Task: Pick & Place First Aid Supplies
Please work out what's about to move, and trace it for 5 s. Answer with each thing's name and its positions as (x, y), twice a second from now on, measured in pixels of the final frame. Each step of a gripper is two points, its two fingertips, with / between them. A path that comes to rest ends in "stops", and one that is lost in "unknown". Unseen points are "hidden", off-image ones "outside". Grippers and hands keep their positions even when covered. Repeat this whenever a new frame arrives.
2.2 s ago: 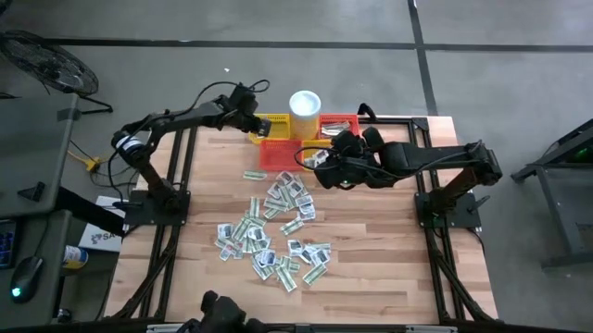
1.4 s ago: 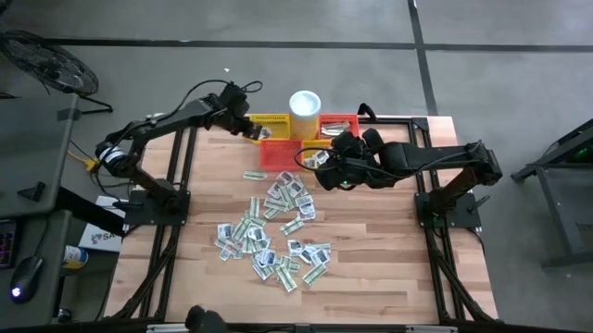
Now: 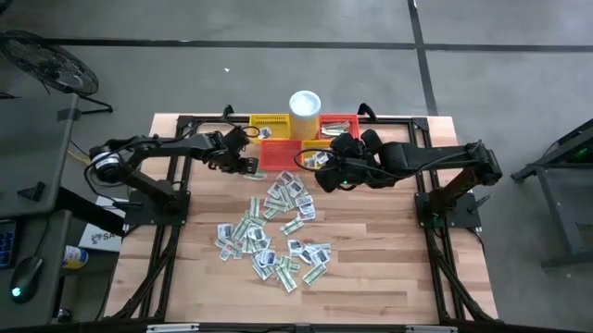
green bandage strip: (255, 175) (255, 175) (255, 175) (255, 175) (256, 176) (249, 183) (254, 169) (263, 158) (269, 159) stops
robot's left gripper: (241, 171)/(248, 171) (243, 171)/(249, 172) (243, 175)/(249, 176) (244, 178)/(247, 179) (244, 182)/(244, 182) (240, 180)/(240, 180) (244, 165)/(244, 165) (253, 156)/(253, 156) (258, 158)/(258, 158) stops
robot's right gripper: (329, 155)/(339, 147) (329, 155)/(339, 147) (329, 156)/(338, 148) (328, 157)/(338, 149) (328, 161)/(337, 153) (326, 165)/(334, 157) (300, 177)/(306, 167) (283, 177)/(288, 168) (280, 170)/(285, 162) (279, 167)/(284, 159) (278, 164)/(280, 159)

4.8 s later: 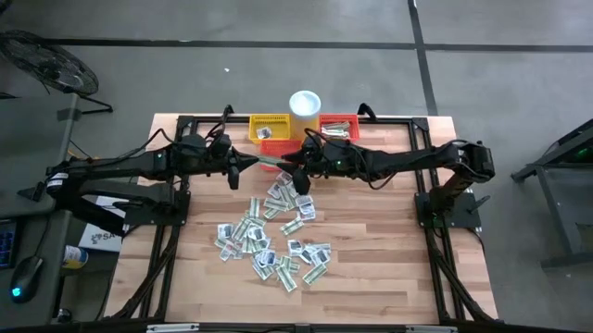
green bandage strip: (270, 160) (270, 160) (270, 160) (304, 140) (337, 127) stops
robot's left gripper: (259, 159)/(259, 159) (259, 160)/(259, 160) (259, 159)/(259, 160) (249, 146)/(254, 153) (243, 146)/(248, 153) (243, 147)/(248, 152) (243, 147)/(248, 152) (243, 153)/(248, 158) (246, 162)/(251, 167) (249, 177)/(254, 182) (242, 198)/(247, 204)
robot's right gripper: (278, 164)/(281, 158) (279, 164)/(279, 162) (279, 161)/(279, 161) (304, 142)/(304, 142) (345, 131)/(345, 131) (341, 127)/(341, 127) (337, 126)/(338, 126) (342, 123)/(349, 122) (349, 119)/(356, 118) (363, 116)/(369, 112) (353, 136)/(358, 130)

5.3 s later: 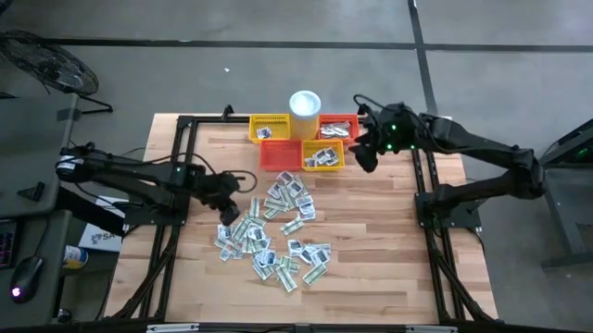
square white wipe packet: (225, 230) (225, 230) hidden hidden hidden hidden hidden (249, 206) (266, 173) (269, 162) (269, 161)
robot's left gripper: (234, 206)/(238, 214) (226, 212)/(230, 220) (225, 216)/(227, 225) (227, 219)/(228, 229) (229, 222)/(230, 228) (228, 229)/(228, 229) (231, 228)/(231, 228) (246, 205)/(246, 205) (266, 166)/(266, 166) (268, 158)/(268, 158) (268, 158)/(268, 158)
robot's right gripper: (348, 149)/(353, 142) (345, 164)/(349, 155) (344, 170)/(348, 161) (344, 170)/(348, 161) (344, 170)/(348, 161) (344, 170)/(347, 162) (343, 176)/(346, 167) (335, 174)/(338, 164) (304, 177)/(308, 167) (278, 181)/(282, 170) (274, 168)/(278, 161)

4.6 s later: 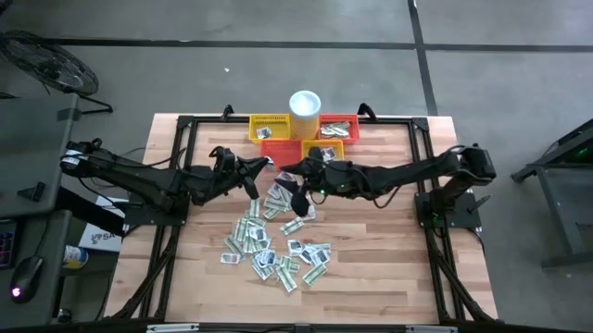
square white wipe packet: (269, 161) (269, 161) (270, 161) (288, 154) (319, 149) hidden hidden hidden hidden hidden hidden
robot's left gripper: (268, 158)/(268, 158) (268, 158)/(268, 158) (268, 159)/(268, 159) (257, 152)/(263, 158) (240, 152)/(245, 157) (240, 156)/(245, 161) (240, 158)/(245, 163) (241, 161)/(246, 166) (238, 168)/(243, 173) stops
robot's right gripper: (276, 179)/(280, 169) (274, 168)/(277, 162) (275, 166)/(275, 166) (288, 159)/(288, 159) (330, 154)/(330, 154) (326, 155)/(326, 155) (324, 157)/(324, 157) (322, 158)/(327, 156) (319, 166)/(323, 161) (312, 191)/(313, 184) (307, 206)/(306, 198)

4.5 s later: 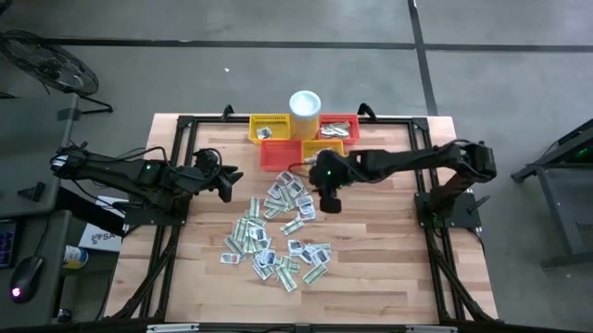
small white packet: (306, 209) (306, 209) (306, 209) (306, 206) (300, 202) (290, 200) (279, 197) (274, 192) stops
robot's left gripper: (238, 168)/(243, 173) (238, 168)/(243, 173) (238, 168)/(243, 173) (238, 168)/(243, 173) (238, 168)/(243, 173) (240, 171)/(245, 176) (258, 177)/(261, 186) (266, 186)/(266, 196) (265, 190)/(265, 200) (266, 188)/(266, 198) (270, 190)/(270, 197)
robot's right gripper: (312, 191)/(313, 184) (307, 206)/(306, 198) (309, 206)/(308, 199) (310, 200)/(309, 196) (309, 200)/(309, 200) (300, 204)/(300, 204) (279, 203)/(279, 203) (276, 199)/(276, 199) stops

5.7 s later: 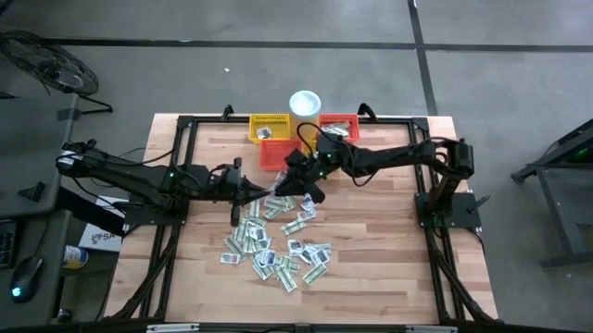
small white packet: (273, 188) (269, 170) (271, 161) hidden hidden hidden (271, 159) stops
robot's left gripper: (270, 191)/(270, 191) (267, 167)/(267, 167) (272, 154)/(272, 154) (272, 149)/(272, 149) (271, 151)/(274, 150) (273, 152)/(277, 153) (269, 169)/(272, 173) (269, 180)/(271, 185) (258, 178)/(260, 183) stops
robot's right gripper: (277, 194)/(275, 192) (290, 167)/(291, 160) (303, 160)/(306, 154) (306, 160)/(309, 154) (308, 163)/(311, 157) (309, 175)/(311, 168) (312, 196)/(314, 188) (313, 205)/(312, 197) (310, 194)/(308, 186) stops

